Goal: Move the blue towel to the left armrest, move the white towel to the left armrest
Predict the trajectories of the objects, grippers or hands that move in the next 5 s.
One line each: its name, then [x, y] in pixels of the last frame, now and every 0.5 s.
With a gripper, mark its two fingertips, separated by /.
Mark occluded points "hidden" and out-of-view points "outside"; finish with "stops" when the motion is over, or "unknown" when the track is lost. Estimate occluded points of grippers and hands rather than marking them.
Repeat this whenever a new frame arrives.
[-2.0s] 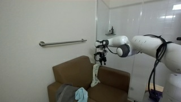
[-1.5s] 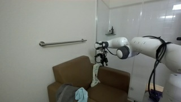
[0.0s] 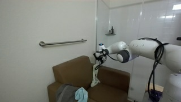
white patterned towel: [96, 75] [96, 75] [96, 75] [96, 75] [96, 75] [96, 75] [96, 75] [96, 72] [95, 67] [95, 64] [95, 63]
gripper: [102, 64]/[100, 61] [100, 66]/[98, 62] [101, 67]/[99, 64] [99, 66]/[98, 62] [100, 67]/[99, 64] [100, 67]/[100, 65] [100, 66]/[100, 65] [100, 62]/[100, 62] [98, 57]/[98, 56] [95, 53]/[95, 53] [97, 53]/[97, 53]

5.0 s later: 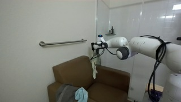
white patterned towel: [95, 63] [95, 63] [96, 62] [96, 58] [96, 57] [97, 58] [97, 60] [96, 61] [97, 62] [97, 62] [97, 67]
gripper: [97, 53]/[97, 53] [97, 54]/[97, 54] [98, 52]/[98, 51] [98, 45]/[98, 45] [99, 49]/[99, 48] [99, 52]/[99, 52] [98, 53]/[97, 52] [96, 53]/[95, 53] [99, 59]/[99, 59] [100, 57]/[99, 56] [101, 68]/[101, 68]

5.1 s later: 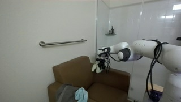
white patterned towel: [97, 67] [98, 81] [99, 82] [99, 80] [100, 77] [104, 74] [102, 80] [101, 82] [98, 77] [91, 66] [84, 67]
gripper: [101, 70]/[101, 70] [102, 81]/[102, 81] [105, 83]/[104, 84] [103, 76]/[102, 76] [100, 67]/[100, 67] [103, 63]/[102, 63] [101, 71]/[101, 71] [103, 73]/[102, 73] [97, 62]/[97, 62] [88, 46]/[87, 46] [88, 42]/[88, 42]

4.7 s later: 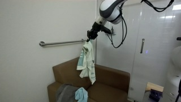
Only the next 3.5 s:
white patterned towel: [87, 61] [82, 73] [78, 84] [77, 91] [80, 96] [83, 97] hidden hidden
gripper: [88, 42]/[87, 42] [86, 47]/[85, 47] [79, 64]/[78, 64] [75, 79]/[74, 80] [75, 83]/[73, 85] [76, 72]/[72, 74] [81, 67]/[78, 68] [99, 65]/[96, 67]

